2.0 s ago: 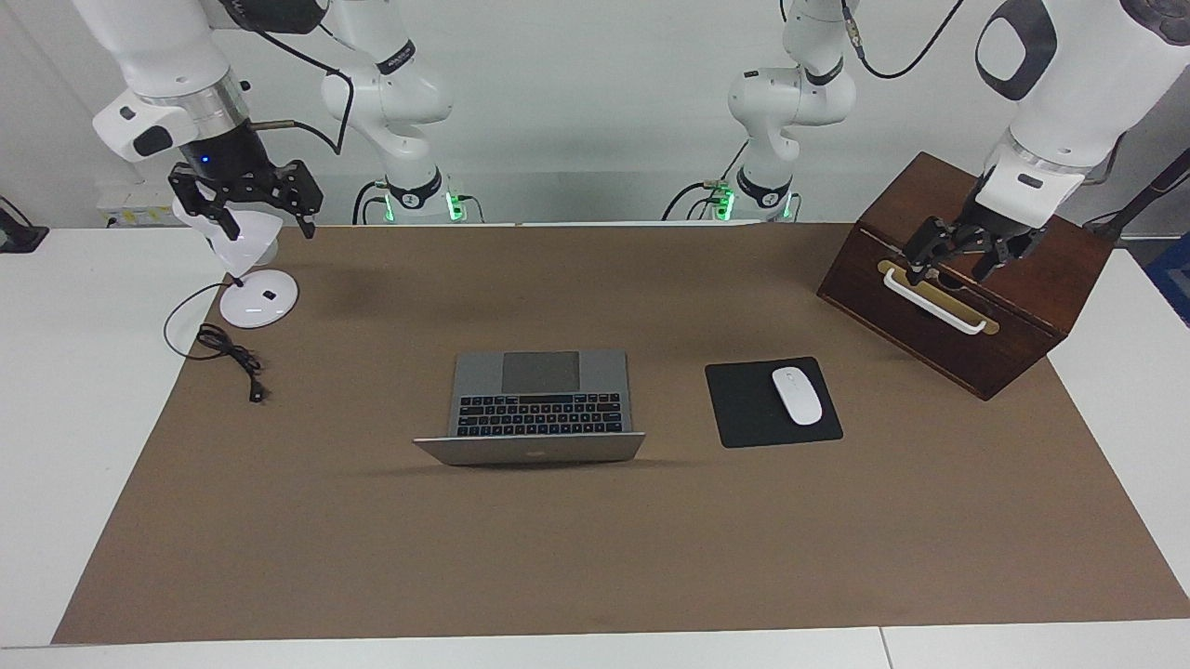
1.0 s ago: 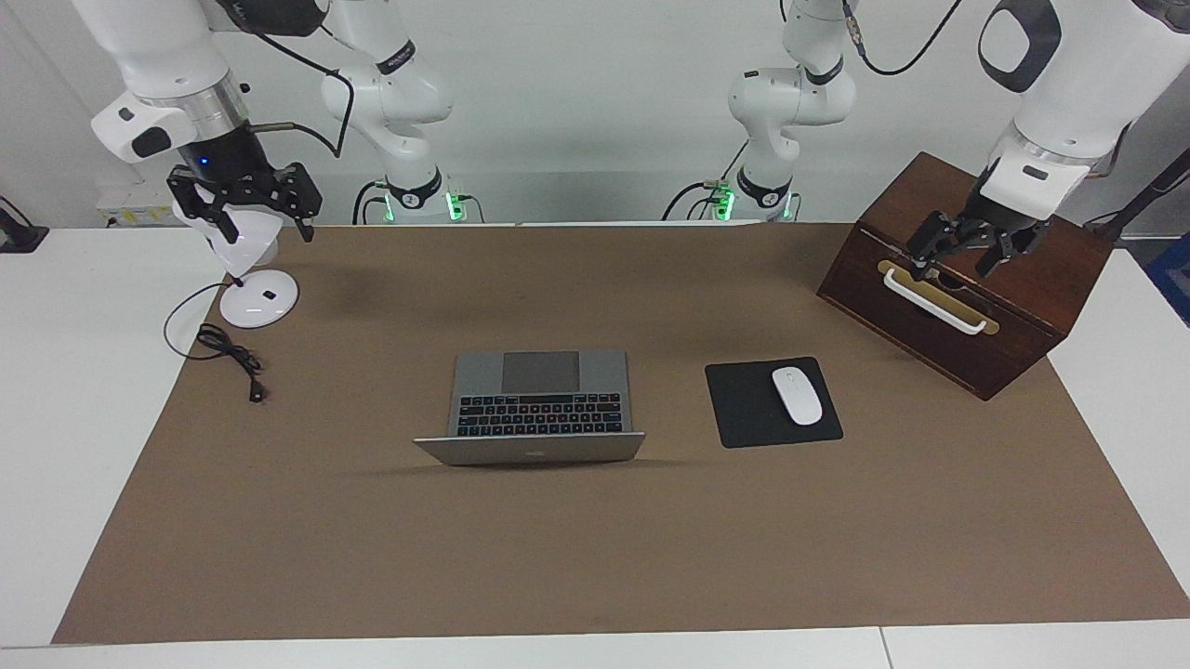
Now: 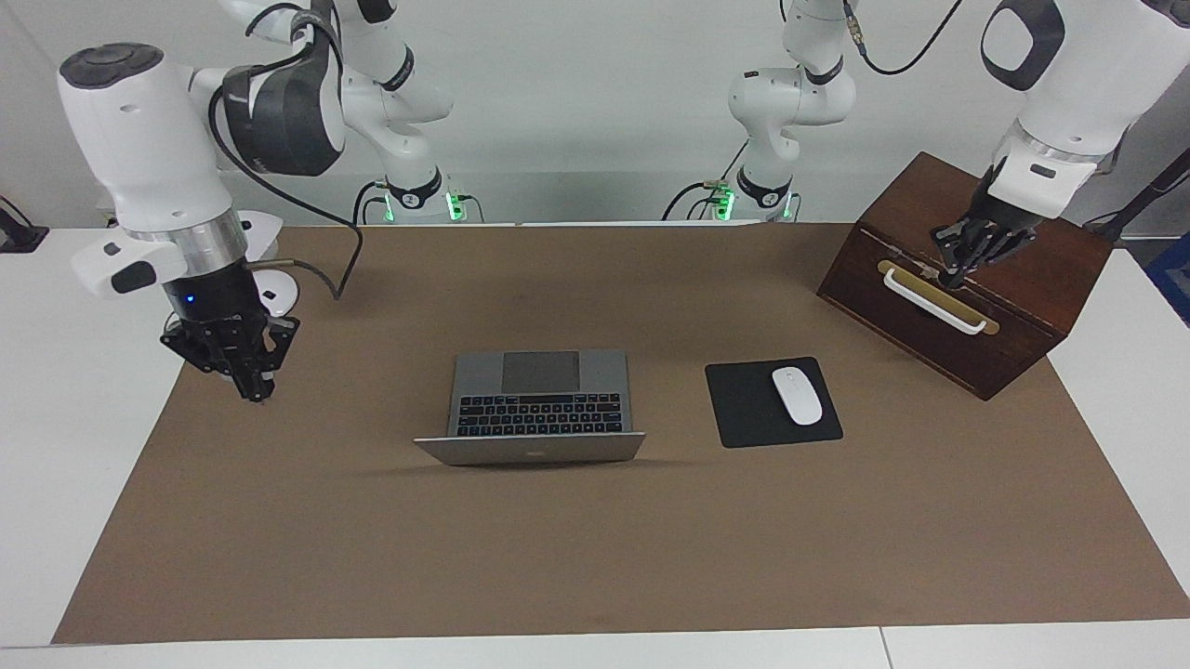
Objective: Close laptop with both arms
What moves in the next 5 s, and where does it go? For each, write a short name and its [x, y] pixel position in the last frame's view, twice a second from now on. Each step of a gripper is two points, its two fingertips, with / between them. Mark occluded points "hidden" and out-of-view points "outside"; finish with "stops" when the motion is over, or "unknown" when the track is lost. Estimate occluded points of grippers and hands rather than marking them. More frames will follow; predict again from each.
robot's left gripper: [951, 281]/[952, 281] [956, 301]/[956, 300] [924, 318]/[924, 318] [818, 339]/[819, 339] [739, 331]/[740, 331] [674, 346]/[675, 346] [639, 346]/[639, 346] [622, 366]/[623, 366] stops
robot's right gripper: [247, 395]/[268, 395] [331, 449]/[332, 449] [461, 442]/[462, 442] [499, 461]/[500, 461] [507, 464]/[507, 464] [505, 466]/[505, 466] [508, 460]/[509, 460] [509, 453]/[510, 453] [518, 449]/[518, 449] [518, 448]/[519, 448] [520, 418]/[521, 418]

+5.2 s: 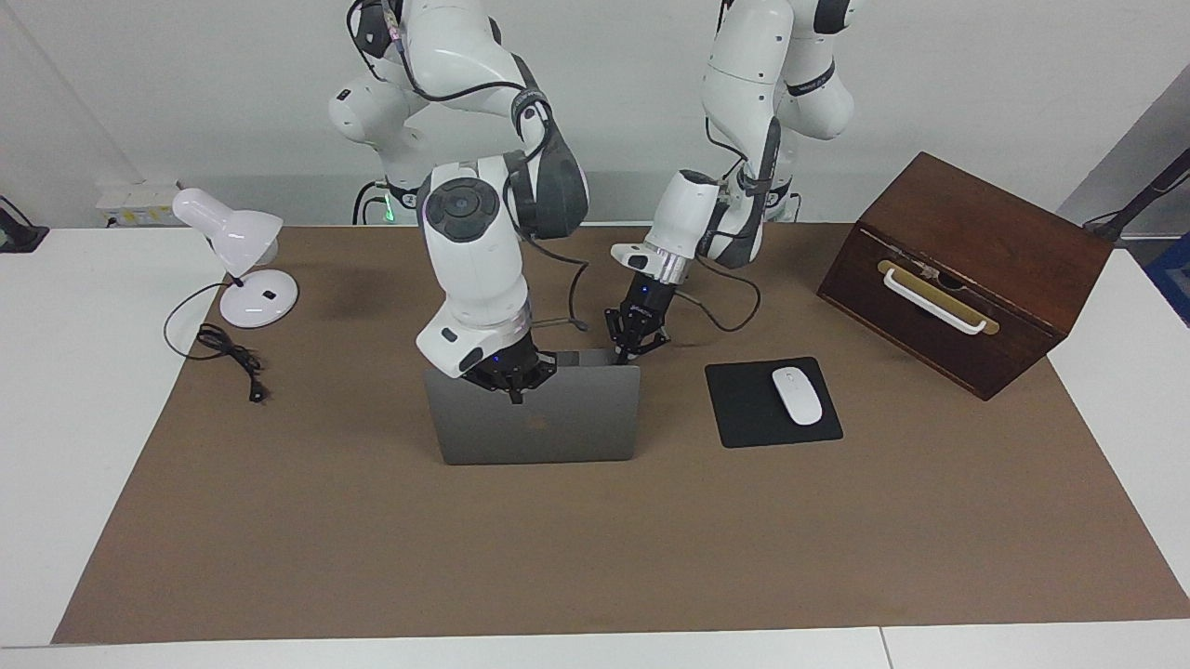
robot's right gripper: [517, 402]/[518, 402] [506, 384]/[507, 384] [507, 366]/[508, 366] [509, 368]/[510, 368] [516, 368]/[517, 368] [514, 370]/[515, 370] [517, 370]/[518, 370] [518, 373]/[518, 373] [520, 371]/[520, 371] [508, 368]/[509, 368] [442, 368]/[443, 368]

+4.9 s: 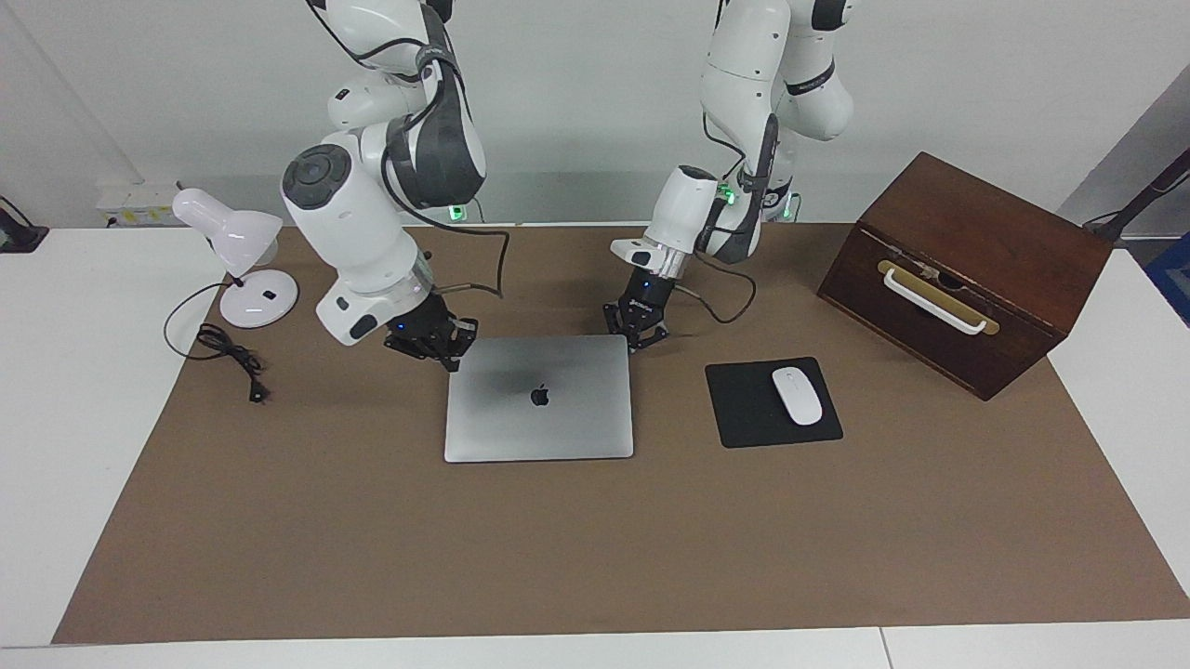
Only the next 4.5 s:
robot's left gripper: [618, 364]/[618, 364] [623, 349]/[624, 350] [649, 318]/[650, 319] [723, 286]/[725, 287] [815, 274]/[860, 278] [891, 267]/[941, 265] [938, 249]/[992, 246] [927, 271]/[984, 266] stops
robot's right gripper: [456, 368]/[457, 368] [388, 357]/[388, 357] [311, 327]/[338, 325] [239, 270]/[309, 269] [227, 225]/[297, 227] [227, 226]/[297, 229] stops

